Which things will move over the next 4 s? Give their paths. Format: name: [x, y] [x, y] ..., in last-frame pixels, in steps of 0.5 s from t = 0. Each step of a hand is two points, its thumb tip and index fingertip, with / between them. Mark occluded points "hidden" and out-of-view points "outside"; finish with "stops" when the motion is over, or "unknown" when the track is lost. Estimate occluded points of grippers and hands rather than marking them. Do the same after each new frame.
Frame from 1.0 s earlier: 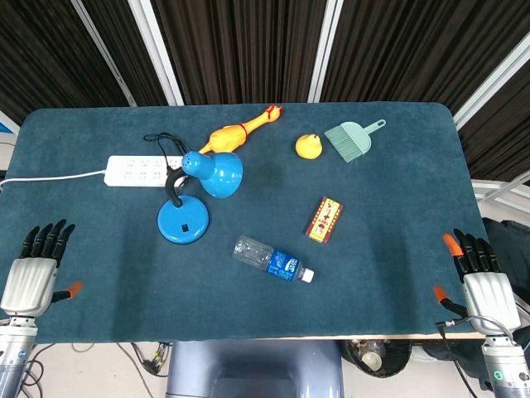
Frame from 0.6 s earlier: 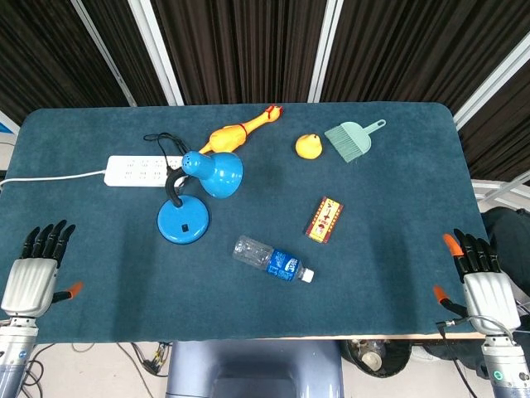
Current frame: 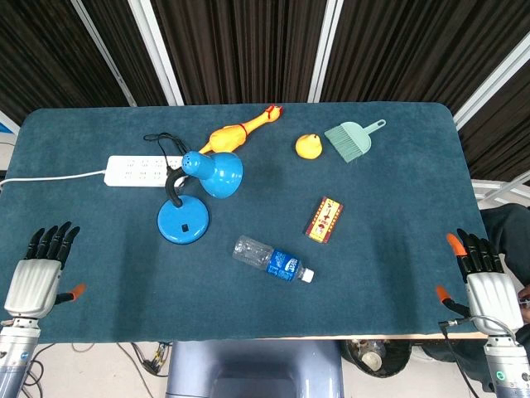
left robot hand: [84, 285]/[79, 228] [100, 268]/[104, 219] [137, 263]/[147, 228] [171, 260]/[185, 227] [174, 258]/[185, 227] [175, 259]/[185, 228] [176, 256]/[186, 221] [180, 246]/[189, 205] [148, 258]/[155, 207]

